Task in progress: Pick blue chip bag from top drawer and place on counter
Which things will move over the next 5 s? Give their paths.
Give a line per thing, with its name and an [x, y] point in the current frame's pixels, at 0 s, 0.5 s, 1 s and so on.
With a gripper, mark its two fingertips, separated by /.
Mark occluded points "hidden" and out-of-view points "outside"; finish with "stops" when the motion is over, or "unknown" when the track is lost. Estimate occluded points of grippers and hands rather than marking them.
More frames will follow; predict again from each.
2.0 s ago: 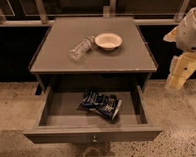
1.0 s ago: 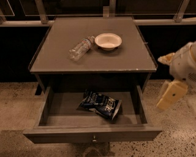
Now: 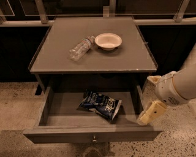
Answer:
robot gripper with yellow fingers: [148, 78]/[140, 122] [140, 83]/[130, 122] [132, 82]/[121, 116] [124, 80]/[113, 110] [123, 80]/[111, 109] [122, 82]/[109, 111] [119, 87]/[104, 114] [114, 89]/[98, 116] [111, 92]/[96, 117] [109, 94]/[94, 117] [107, 96]/[95, 115]

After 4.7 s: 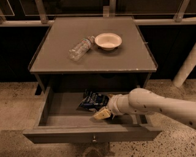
blue chip bag: [101, 105] [99, 105] [98, 105] [99, 104] [104, 99] [107, 97] [109, 94] [112, 87] [118, 71] [119, 69] [123, 63]
robot gripper with yellow fingers: [108, 95]/[94, 117] [106, 97]/[95, 114] [104, 99]/[96, 111] [105, 99]/[99, 107] [111, 94]/[105, 103] [116, 91]/[110, 99] [116, 87]/[110, 97] [118, 78]/[113, 90] [125, 62]/[120, 75] [126, 59]/[120, 72] [129, 53]/[124, 66]

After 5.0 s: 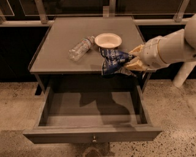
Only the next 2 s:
blue chip bag: [123, 63] [125, 54] [127, 50] [128, 50] [127, 52]
robot gripper with yellow fingers: [129, 53]/[124, 66] [131, 45]/[126, 56] [133, 40]/[128, 52] [134, 40]/[129, 51] [133, 41]/[129, 53]

